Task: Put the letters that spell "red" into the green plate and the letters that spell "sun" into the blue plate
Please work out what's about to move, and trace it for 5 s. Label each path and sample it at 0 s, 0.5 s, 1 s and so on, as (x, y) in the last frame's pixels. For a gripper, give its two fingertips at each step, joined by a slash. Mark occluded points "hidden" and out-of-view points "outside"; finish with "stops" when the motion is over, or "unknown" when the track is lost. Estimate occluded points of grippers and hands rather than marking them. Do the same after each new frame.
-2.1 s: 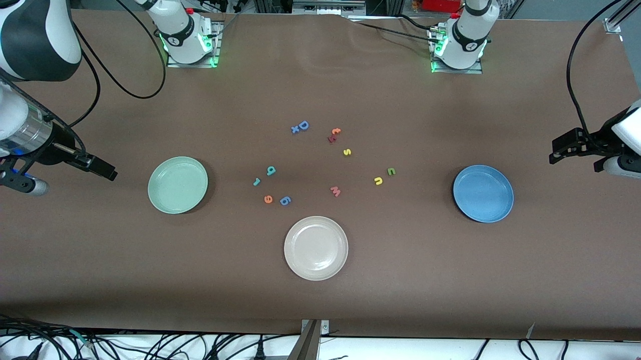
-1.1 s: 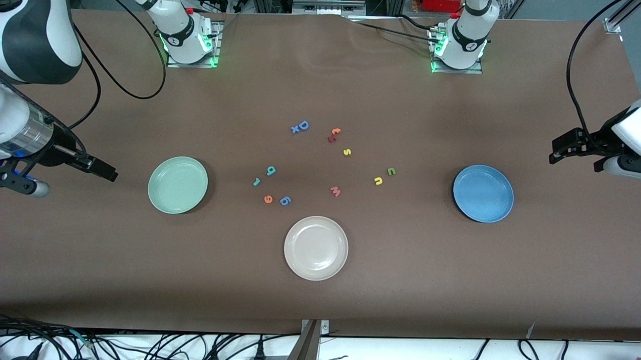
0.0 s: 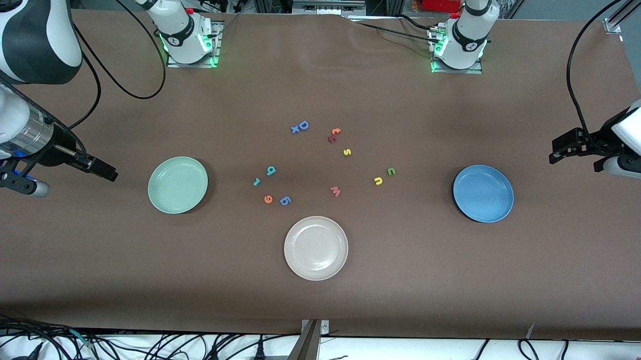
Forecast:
robot's left gripper: (551, 160)/(592, 167) (551, 160)/(592, 167) (551, 160)/(592, 167) (551, 160)/(592, 167) (551, 160)/(592, 167) (551, 160)/(592, 167) (551, 160)/(592, 167) (550, 159)/(592, 167) (550, 159)/(592, 166) (546, 158)/(587, 166) (513, 167)/(550, 176)
robot's right gripper: (82, 165)/(114, 177) (83, 165)/(114, 177) (83, 165)/(114, 177) (83, 164)/(114, 177) (84, 164)/(115, 177) (84, 164)/(116, 177) (85, 164)/(116, 177) (86, 163)/(117, 177) (155, 156)/(183, 172) (225, 159)/(249, 175) (244, 158)/(265, 174)

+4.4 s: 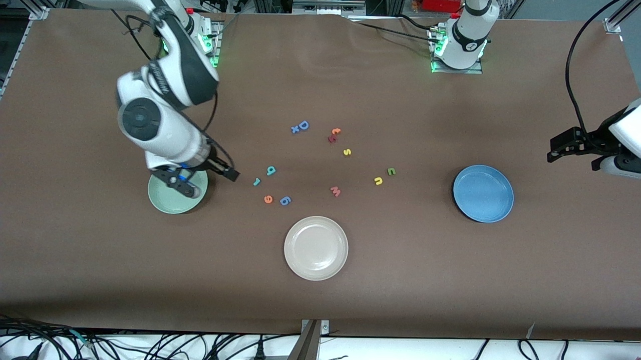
teal letter d: (271, 171) hidden hidden hidden hidden (271, 171) (267, 173) (240, 181) (176, 183) hidden hidden
robot's left gripper: (549, 158)/(590, 166) (524, 164)/(562, 173) (484, 172)/(517, 182) (452, 180)/(483, 190) (430, 183)/(460, 190) (414, 183)/(443, 186) (405, 175)/(432, 176) (394, 171)/(420, 171) (386, 174)/(411, 173) stops
robot's right gripper: (209, 159)/(233, 175) (242, 157)/(264, 173) (254, 159)/(273, 175) (262, 161)/(280, 176) (265, 163)/(280, 176) (271, 169)/(277, 174) (270, 170)/(275, 175) (223, 164)/(229, 170) (168, 170)/(175, 176) (162, 183)/(169, 187) (159, 182)/(172, 190)

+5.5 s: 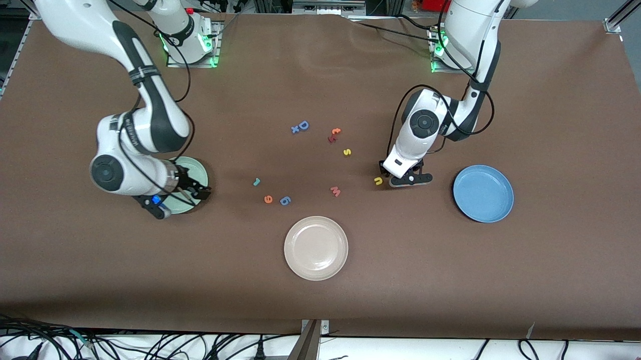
teal letter r: (256, 182) (256, 182) (256, 182) (256, 182) (256, 183) (255, 183) (242, 185) (191, 183) (182, 184) hidden hidden
robot's left gripper: (387, 174)/(403, 172) (385, 172)/(397, 171) (387, 172)/(394, 172) (388, 173)/(395, 173) (420, 181)/(427, 181) (460, 186)/(467, 188) (478, 192)/(486, 195) (470, 190)/(495, 198) (442, 188)/(469, 193) (406, 180)/(433, 182) (383, 181)/(409, 179)
robot's right gripper: (189, 172)/(209, 189) (233, 175)/(250, 193) (246, 176)/(261, 191) (250, 175)/(263, 188) (253, 178)/(262, 188) (256, 182)/(259, 185) (242, 177)/(245, 181) (184, 178)/(188, 181) (178, 182)/(182, 185) (182, 176)/(201, 189) (226, 176)/(244, 194)

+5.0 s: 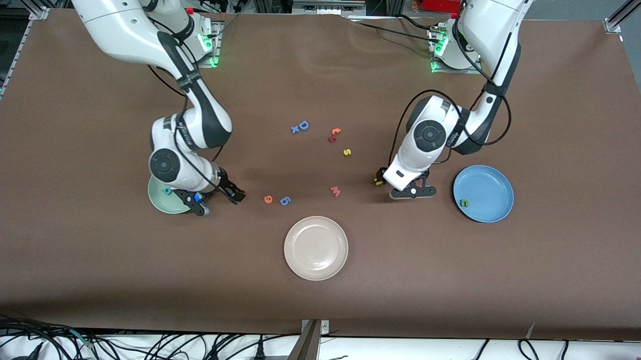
orange letter e: (268, 199) (268, 199) hidden (268, 199) (268, 199) (268, 199) (268, 199) (268, 199) (262, 199) (232, 195) (195, 189)
robot's left gripper: (384, 181)/(411, 179) (371, 179)/(396, 177) (368, 182)/(393, 179) (368, 182)/(390, 179) (369, 182)/(385, 180) (373, 182)/(380, 181) (373, 182)/(380, 182) (386, 181)/(394, 181) (428, 184)/(437, 184) (463, 188)/(471, 191) (486, 198)/(494, 201)
robot's right gripper: (223, 176)/(241, 193) (246, 183)/(261, 201) (257, 186)/(272, 203) (259, 187)/(274, 203) (261, 189)/(273, 203) (264, 191)/(276, 205) (265, 192)/(277, 205) (269, 197)/(274, 203) (267, 196)/(272, 202) (223, 186)/(230, 192) (187, 182)/(195, 187)

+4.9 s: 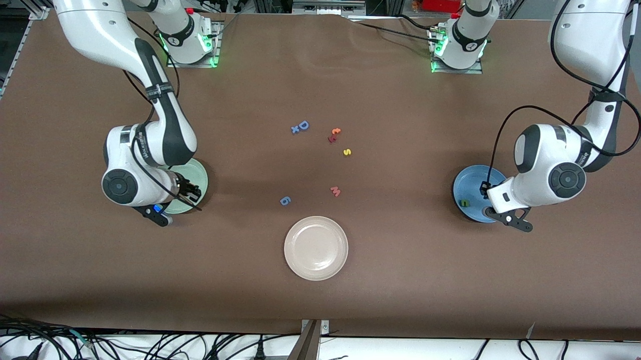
robot's left gripper: (486, 196)/(494, 199) (480, 196)/(500, 205) (455, 195)/(482, 203) (401, 181)/(428, 183) (368, 168)/(395, 167) (350, 162)/(376, 159) (345, 156)/(370, 152) (340, 152)/(363, 148) (340, 153)/(363, 148) (340, 155)/(362, 150) (343, 155)/(356, 152)
robot's right gripper: (188, 183)/(196, 188) (190, 180)/(198, 185) (171, 180)/(193, 195) (133, 176)/(159, 192) (79, 163)/(111, 175) (69, 155)/(103, 166) (68, 156)/(102, 168) (68, 159)/(102, 170) (66, 161)/(98, 172) (57, 159)/(90, 170) (60, 159)/(92, 169)

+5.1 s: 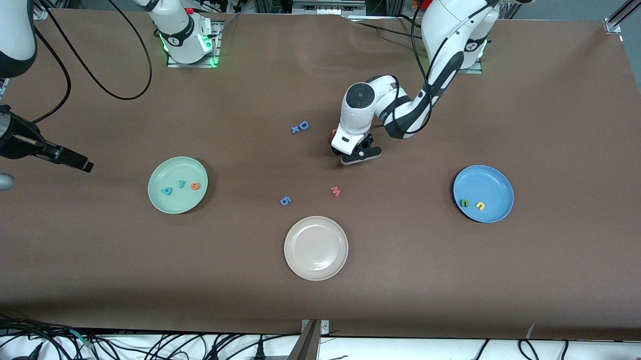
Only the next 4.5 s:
robot's left gripper: (343, 155)/(356, 152) (342, 154)/(354, 151) (341, 152)/(351, 149) (341, 152)/(351, 149) (343, 152)/(350, 150) (343, 152)/(350, 150) (350, 159)/(357, 157) (370, 170)/(378, 169) (416, 180)/(424, 180) (458, 187)/(466, 189)
robot's right gripper: (58, 158)/(91, 168) (51, 147)/(84, 157) (45, 141)/(79, 151) (41, 141)/(75, 150) (31, 143)/(66, 153) stops

